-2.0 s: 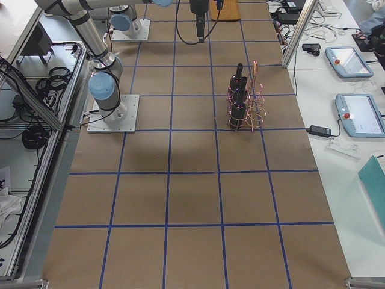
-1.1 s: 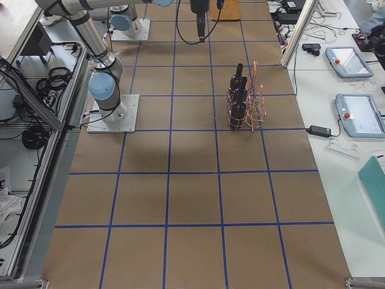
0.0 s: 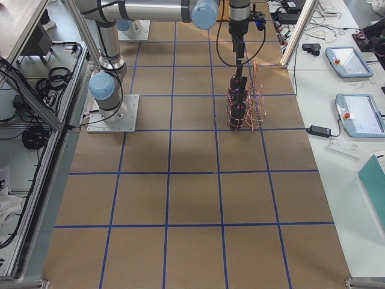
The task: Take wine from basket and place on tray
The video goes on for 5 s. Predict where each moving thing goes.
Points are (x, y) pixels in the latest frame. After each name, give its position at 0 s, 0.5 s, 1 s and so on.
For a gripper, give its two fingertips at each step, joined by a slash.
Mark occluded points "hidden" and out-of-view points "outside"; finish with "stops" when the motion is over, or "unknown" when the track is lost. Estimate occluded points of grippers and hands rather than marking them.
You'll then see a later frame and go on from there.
dark wine bottle: (239, 101) (239, 101) (239, 101) (239, 101) (239, 100) (238, 94) (235, 83) (225, 74) (213, 66) (207, 57) (201, 49)
robot's right gripper: (236, 54)/(239, 66) (240, 70)/(241, 83) (240, 76)/(242, 88) (242, 79)/(244, 91) (243, 83)/(244, 90) (244, 81)/(244, 86) (242, 64)/(243, 68) (226, 55)/(226, 59) (217, 46)/(217, 50) (212, 34)/(210, 38) (205, 30)/(203, 33)

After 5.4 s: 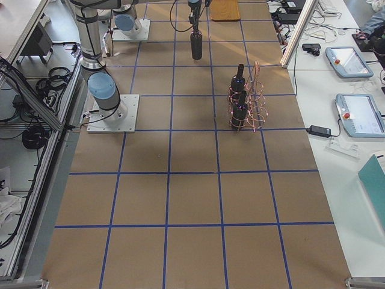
robot's left gripper: outside outside outside outside outside outside outside outside outside/(199, 3) (198, 15)/(195, 23) (195, 24)/(193, 31)
robot's right gripper: (198, 27)/(196, 30) (194, 27)/(192, 30) (193, 30)/(191, 33) (193, 30)/(191, 33) (193, 30)/(192, 33) (196, 27)/(193, 33) (199, 19)/(196, 28) (207, 28)/(206, 38) (205, 36)/(205, 47) (202, 32)/(203, 44) (201, 31)/(203, 43)

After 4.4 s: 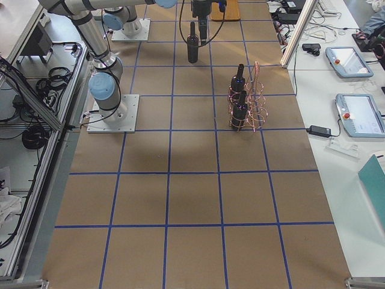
dark wine bottle: (192, 46) (192, 47) (192, 47) (192, 47) (198, 40) (203, 33) hidden hidden hidden hidden (226, 1)
robot's left gripper: (198, 11)/(196, 19) (196, 23)/(193, 30) (195, 25)/(193, 32) (195, 29)/(194, 32) (196, 27)/(196, 30) (208, 11)/(207, 14) outside outside outside outside outside

